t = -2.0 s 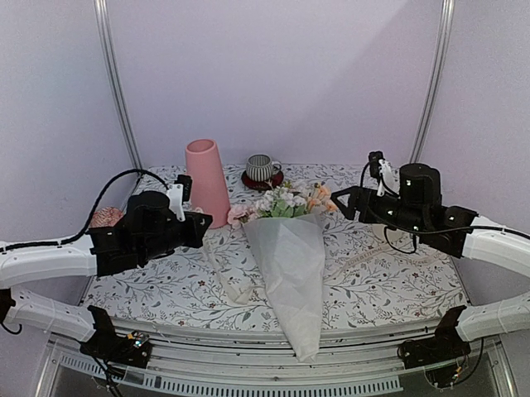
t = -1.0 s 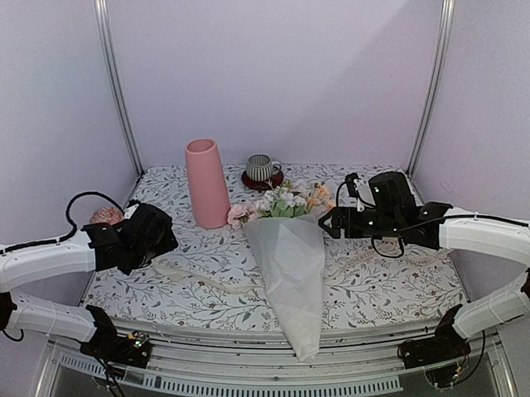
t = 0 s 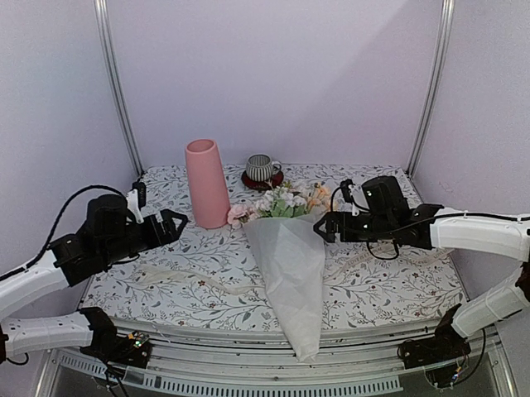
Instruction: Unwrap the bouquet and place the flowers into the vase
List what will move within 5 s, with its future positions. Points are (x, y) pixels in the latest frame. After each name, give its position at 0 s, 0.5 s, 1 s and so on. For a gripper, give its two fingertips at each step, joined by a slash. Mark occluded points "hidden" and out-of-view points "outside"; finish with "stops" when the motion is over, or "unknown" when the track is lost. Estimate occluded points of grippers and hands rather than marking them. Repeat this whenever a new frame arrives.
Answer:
white wrapping paper: (291, 275) (291, 275) (291, 275) (291, 275) (295, 276) (304, 278) (313, 279) stops
long-stemmed pink and peach flowers: (285, 236) (285, 236) (285, 236) (285, 236) (288, 236) (296, 238) (305, 239) stops
white flower sprig with dark stem: (283, 217) (283, 217) (283, 217) (283, 217) (286, 217) (295, 219) (305, 221) stops
robot's left gripper: (162, 229)/(187, 219) (217, 247)/(237, 246) (244, 248)/(263, 247) (252, 255)/(267, 253) (254, 257)/(269, 255) (263, 258)/(277, 255) (274, 256)/(287, 254) (268, 258)/(285, 256) (256, 250)/(274, 249) (247, 238)/(266, 238) (240, 232)/(260, 233)
robot's right gripper: (315, 228)/(342, 229) (321, 237)/(342, 242) (315, 247)/(327, 252) (316, 253)/(323, 257) (321, 258)/(321, 258) (332, 259)/(332, 260) (341, 258)/(341, 258) (339, 259)/(350, 265) (334, 256)/(348, 264) (333, 246)/(344, 252) (338, 224)/(348, 229)

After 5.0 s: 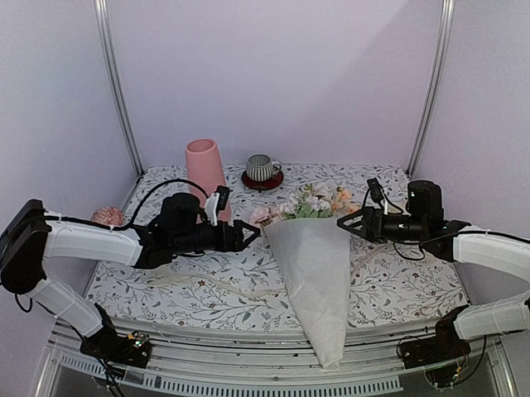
white wrapping paper: (316, 277) (316, 277) (316, 277) (311, 275) (307, 273) (301, 275) (288, 287) (276, 294) (269, 295) stops
robot's left gripper: (240, 232)/(260, 232) (234, 231)/(254, 232) (234, 231)/(254, 232) (234, 231)/(255, 232) (234, 232)/(255, 233) (233, 232)/(254, 233) (205, 213)/(228, 213) (199, 214)/(224, 216) (212, 232)/(235, 235) (220, 245)/(241, 249) (255, 247)/(274, 254)
robot's right gripper: (339, 223)/(349, 228) (342, 244)/(361, 251) (332, 257)/(346, 265) (328, 247)/(339, 254) (321, 236)/(328, 240) (287, 258)/(293, 251) (263, 276)/(275, 262) (298, 227)/(320, 215) (297, 246)/(325, 239) (299, 235)/(331, 233) (309, 223)/(338, 225)

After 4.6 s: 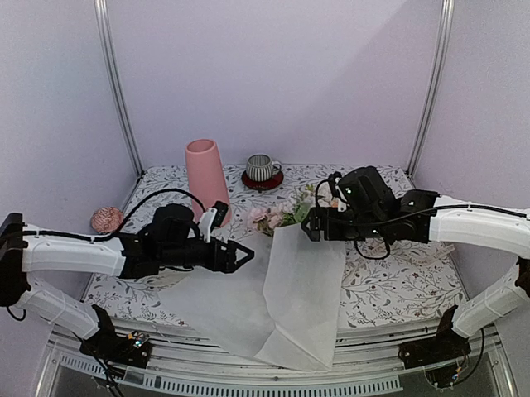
white wrapping paper: (267, 296) (267, 296) (267, 296) (265, 295) (266, 297) (273, 298) (281, 298) (289, 297) (296, 297) (301, 298) (301, 299)
robot's left gripper: (233, 250)/(254, 255) (260, 251)/(278, 258) (278, 256)/(278, 256) (296, 231)/(296, 231) (345, 223)/(345, 223) (376, 249)/(376, 249) (374, 226)/(385, 234) (326, 210)/(341, 222) (289, 234)/(306, 244) (258, 255)/(275, 261) (252, 263)/(263, 266)
robot's right gripper: (303, 225)/(334, 226) (309, 222)/(338, 225) (310, 224)/(340, 225) (327, 216)/(359, 219) (370, 209)/(401, 217) (381, 212)/(414, 221) (382, 210)/(415, 218) (383, 196)/(416, 204) (391, 161)/(420, 168) (331, 241)/(352, 244) (325, 257)/(342, 260)

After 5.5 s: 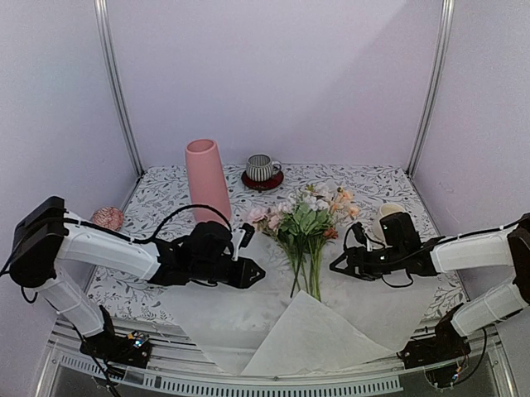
white wrapping paper: (301, 299) (301, 298) (300, 297) (299, 290) (299, 287) (299, 286) (299, 286) (299, 286) (299, 290) (299, 301) (299, 304)
robot's left gripper: (257, 272)/(264, 274) (260, 277)/(260, 277) (257, 281)/(257, 281) (258, 270)/(258, 270) (255, 257)/(255, 257) (249, 245)/(253, 245) (259, 261)/(265, 263) (268, 298)/(273, 300) (289, 338)/(290, 343) (275, 382)/(275, 388) (277, 364)/(279, 372)
robot's right gripper: (331, 267)/(344, 271) (337, 274)/(338, 274) (335, 275)/(335, 275) (338, 263)/(338, 263) (339, 251)/(340, 251) (350, 233)/(352, 235) (352, 241)/(354, 242) (341, 253)/(343, 253) (339, 263)/(341, 263) (339, 268)/(340, 268) (339, 268)/(341, 268)

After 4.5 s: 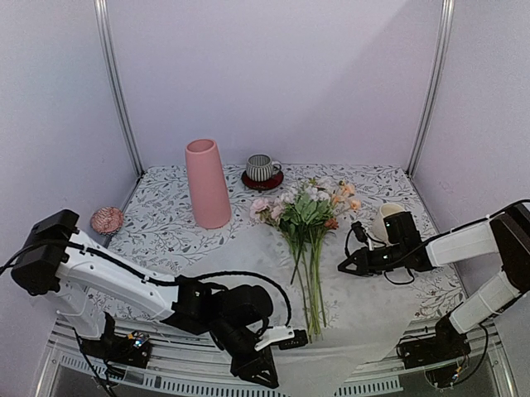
robot's left gripper: (275, 381)/(276, 387) (276, 368)/(278, 375) (260, 315)/(264, 322) (250, 291)/(255, 297) (242, 277)/(253, 284) (241, 263)/(271, 271) (249, 260)/(278, 263) (266, 259)/(283, 258) (287, 254)/(299, 255) (286, 255)/(297, 256) (291, 254)/(299, 255)
robot's right gripper: (339, 268)/(341, 268) (339, 268)/(340, 268) (337, 264)/(337, 264) (337, 260)/(337, 260) (329, 266)/(331, 265) (328, 241)/(338, 238) (325, 231)/(346, 228) (328, 226)/(350, 224) (327, 227)/(349, 223) (330, 239)/(343, 237) (320, 246)/(331, 244)

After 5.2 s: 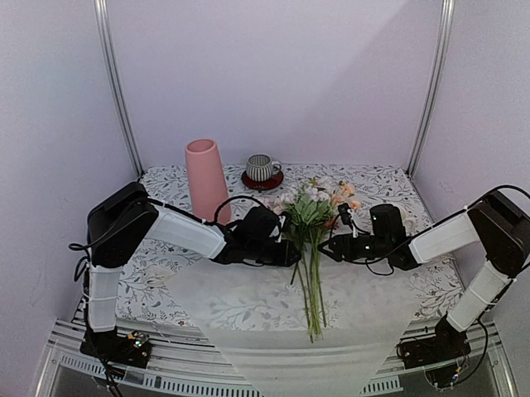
white flower sprig with dark stem: (304, 214) (304, 214) (304, 214) (303, 214) (304, 199) (334, 207) (346, 236) (348, 240) stops
robot's left gripper: (293, 256)/(300, 256) (290, 256)/(297, 256) (274, 246)/(281, 246) (266, 246)/(273, 247) (266, 246)/(273, 247) (269, 254)/(277, 254) (281, 258)/(288, 258) (282, 259)/(289, 258) (282, 258)/(289, 257) (287, 265)/(294, 264) (281, 261)/(288, 260)
robot's right gripper: (319, 248)/(329, 246) (316, 250)/(324, 250) (302, 240)/(311, 243) (298, 236)/(304, 238) (304, 225)/(305, 225) (338, 216)/(339, 216) (348, 259)/(352, 259) (340, 263)/(354, 265) (354, 237)/(379, 239) (353, 213)/(376, 211) (313, 242)/(326, 240)

